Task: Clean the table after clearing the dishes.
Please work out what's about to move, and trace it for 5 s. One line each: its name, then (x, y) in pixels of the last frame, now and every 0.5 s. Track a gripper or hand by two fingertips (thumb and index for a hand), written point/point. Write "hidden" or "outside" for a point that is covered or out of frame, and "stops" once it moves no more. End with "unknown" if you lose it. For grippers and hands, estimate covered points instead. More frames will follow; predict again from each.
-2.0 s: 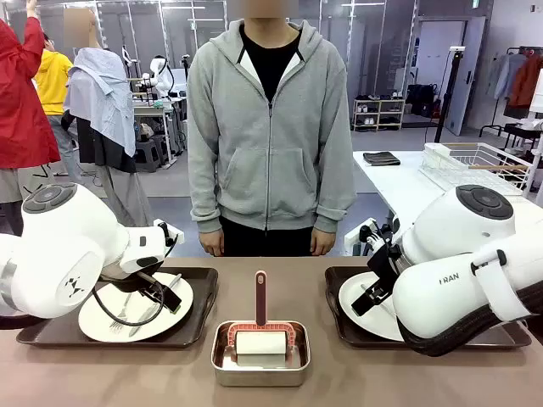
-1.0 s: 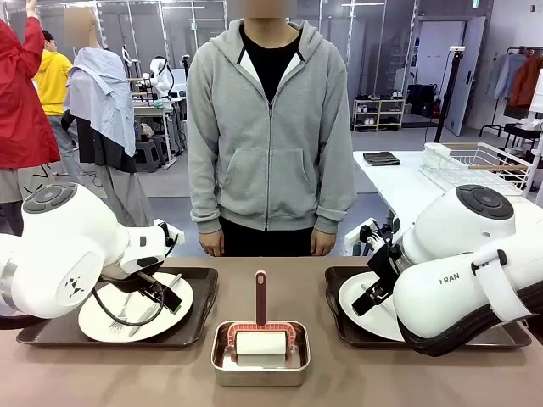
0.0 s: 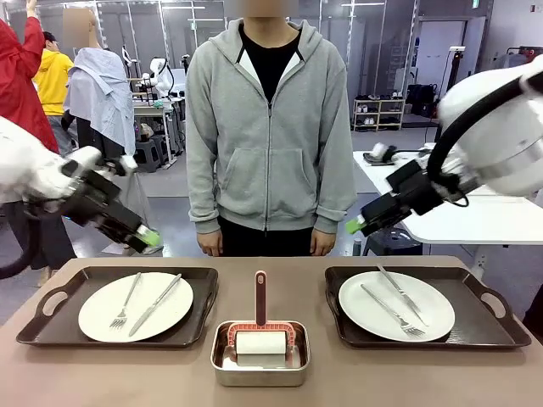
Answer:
hand on the left: (221, 253)/(216, 258) (221, 253)/(216, 258) (220, 253)/(215, 258) (215, 254)/(209, 259) (210, 255)/(204, 260) (208, 255)/(202, 261) (210, 254)/(205, 259) (233, 248)/(230, 254) (283, 241)/(282, 250) (325, 264)/(320, 278) (328, 267)/(322, 278)
hand on the right: (311, 251)/(316, 256) (311, 251)/(316, 256) (309, 250)/(314, 255) (304, 247)/(309, 252) (299, 243)/(303, 248) (297, 241)/(301, 246) (299, 242)/(303, 247) (331, 239)/(337, 245) (406, 239)/(414, 247) (457, 261)/(469, 269) (449, 265)/(467, 272)
robot's left gripper: (151, 246)/(141, 251) (111, 220)/(115, 245) (80, 221)/(84, 247) (86, 222)/(90, 249) (67, 224)/(71, 250) outside outside outside stops
robot's right gripper: (351, 234)/(337, 230) (375, 236)/(375, 212) (388, 240)/(385, 213) (386, 238)/(383, 212) (404, 237)/(402, 210) (481, 234)/(484, 202) outside outside stops

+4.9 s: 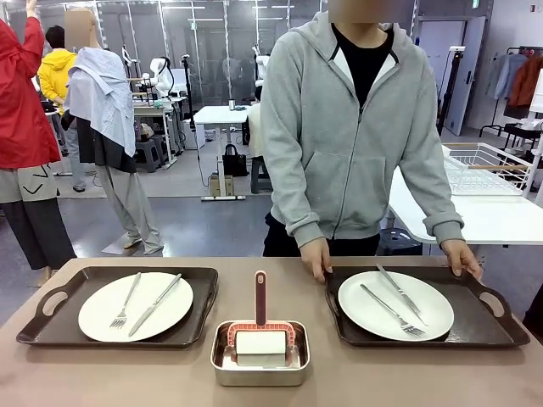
dark brown tray: (421, 306) (400, 264) (378, 221) (387, 195) (394, 178) (401, 178) stops
white plate: (395, 305) (383, 265) (371, 224) (385, 197) (394, 180) hidden hidden (406, 180) stops
silver fork: (394, 312) (383, 270) (373, 228) (389, 200) hidden hidden hidden (412, 181) stops
silver knife: (402, 294) (385, 255) (367, 216) (379, 192) hidden hidden hidden (404, 177) (404, 177) hidden hidden
dark gray cloth: hidden hidden (382, 159) (382, 159) (382, 159) (382, 159) (382, 159) hidden hidden (389, 136) hidden
hand on the left: (330, 271)/(323, 282) (320, 248)/(319, 259) (311, 224)/(314, 235) (350, 206)/(345, 214) (374, 186)/(369, 193) outside outside outside (393, 176)/(400, 176) (402, 150)/(406, 153) outside
hand on the right: (457, 273)/(477, 281) (414, 233)/(430, 236) (372, 192)/(384, 191) (360, 173)/(369, 172) (362, 162)/(369, 164) outside outside outside outside outside outside
robot's right gripper: outside outside outside (472, 191)/(468, 162) (364, 214)/(351, 201) (332, 242)/(318, 239) (334, 242)/(320, 238) (320, 230)/(310, 239) (272, 228)/(272, 244) (248, 251)/(250, 268) (245, 262)/(247, 278)

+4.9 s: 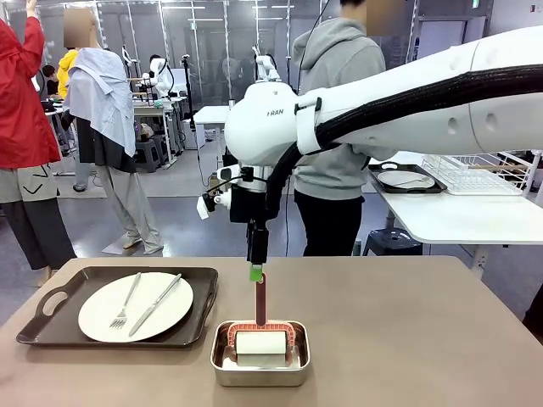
pink lint roller: (261, 327) (261, 327) (261, 327) (261, 327) (261, 327) (263, 320) (265, 313) (277, 304) (302, 293) (327, 282) (328, 289)
robot's right gripper: (244, 260)/(247, 277) (246, 271)/(248, 287) (252, 289)/(254, 304) (255, 294)/(256, 309) (254, 299)/(254, 309) (253, 301)/(253, 307) (253, 302)/(253, 304) (283, 273)/(280, 276) (344, 275)/(338, 273) (335, 266)/(328, 262) (336, 267)/(329, 263)

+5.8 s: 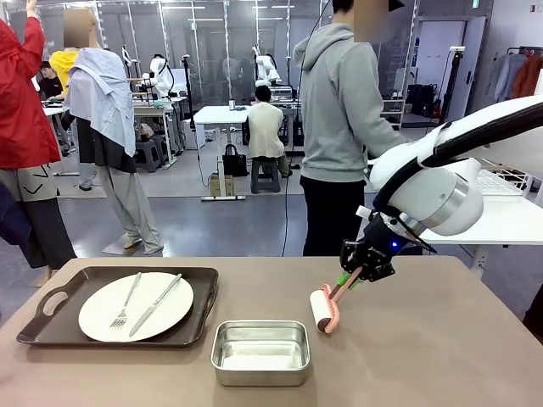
pink lint roller: (329, 302) (389, 303) (448, 301) (495, 298) (495, 293) (495, 287) (490, 276) (447, 249) (340, 254) (320, 271) (289, 292)
white plate: hidden (406, 180) (408, 166) (416, 153) (442, 144) (467, 134) (490, 130) (496, 142) hidden hidden hidden
dark gray cloth: hidden (397, 140) (395, 148) (394, 154) (394, 150) (394, 147) (391, 144) (378, 144) hidden hidden hidden
hand on the left: outside (410, 179)/(416, 186) (408, 163)/(410, 171) (412, 148)/(410, 157) (437, 139)/(435, 147) (462, 130)/(460, 137) (487, 123)/(485, 131) (507, 124)/(507, 136) outside outside outside
robot's right gripper: (339, 286)/(332, 282) (402, 287)/(396, 283) (458, 279)/(450, 277) (495, 274)/(485, 273) (499, 253)/(489, 253) (496, 260)/(487, 260) (496, 258)/(487, 258) (446, 213)/(438, 216) (324, 236)/(322, 243) (306, 250)/(305, 259) (301, 253)/(300, 261)

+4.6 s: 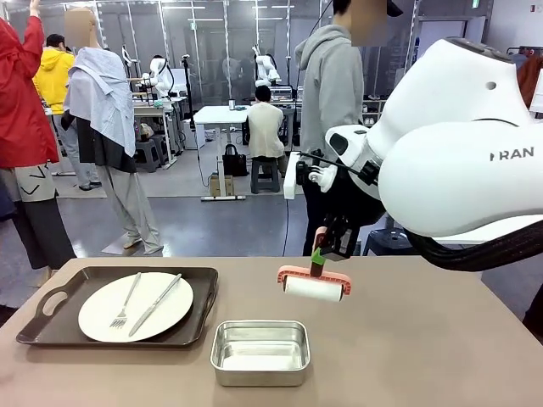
pink lint roller: (316, 275) (283, 296) (265, 313) (257, 326) stops
hand on the left: outside outside outside outside outside (228, 218)/(224, 222) (243, 223)/(239, 229) (244, 235)/(240, 240) (216, 248)/(212, 254) (197, 254)/(191, 260) (210, 255)/(205, 261)
hand on the right: outside outside outside outside outside outside (342, 240)/(348, 244) (350, 249)/(354, 254) (321, 252)/(326, 257) (299, 253)/(304, 258) (307, 254)/(312, 259)
robot's right gripper: (308, 249)/(307, 257) (289, 259)/(288, 268) (245, 298)/(245, 306) (241, 306)/(241, 313) (245, 295)/(245, 310) (248, 273)/(249, 293) (249, 267)/(250, 294) (249, 267)/(251, 294) (249, 267)/(250, 294) (281, 247)/(273, 261) (409, 240)/(391, 233)

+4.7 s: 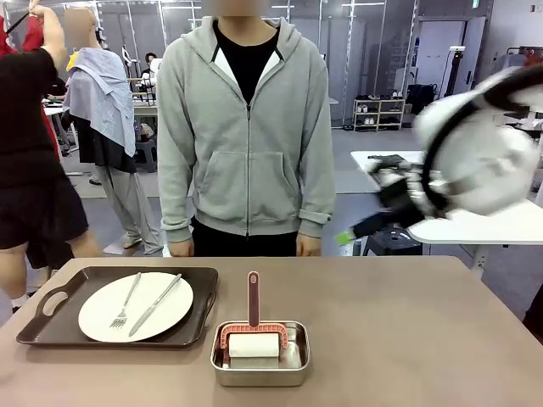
dark brown tray: (122, 307) (122, 307) (122, 307) (122, 307) (122, 307) (122, 307) (124, 306) (132, 300) (204, 267) (318, 216) (387, 186)
white plate: (136, 307) (136, 307) (136, 307) (136, 307) (136, 307) (136, 307) (137, 306) (145, 300) (214, 266) (323, 214) (389, 182)
silver fork: (126, 304) (126, 304) (126, 304) (126, 304) (126, 304) (126, 304) (127, 302) (134, 297) (205, 264) (316, 214) (384, 184)
silver knife: (154, 305) (154, 305) (154, 305) (154, 305) (154, 305) (154, 305) (156, 304) (163, 298) (227, 264) (328, 211) (389, 180)
hand on the left: (193, 255)/(187, 261) (222, 254)/(217, 260) (213, 254)/(208, 260) (204, 254)/(199, 260) (148, 255)/(141, 260) (66, 266)/(55, 273) (73, 267)/(63, 278) (88, 265)/(75, 273) (165, 247)/(153, 255) (285, 218)/(275, 227) (356, 201)/(349, 210)
hand on the right: (299, 254)/(304, 259) (313, 254)/(318, 259) (308, 254)/(313, 260) (302, 254)/(308, 260) (267, 252)/(273, 259) (217, 266)/(223, 282) (218, 270)/(224, 283) (221, 267)/(227, 278) (261, 240)/(267, 246) (326, 195)/(334, 196) (366, 169)/(373, 166)
robot's right gripper: (334, 238)/(322, 243) (455, 233)/(435, 217) (541, 264)/(540, 241) outside stops

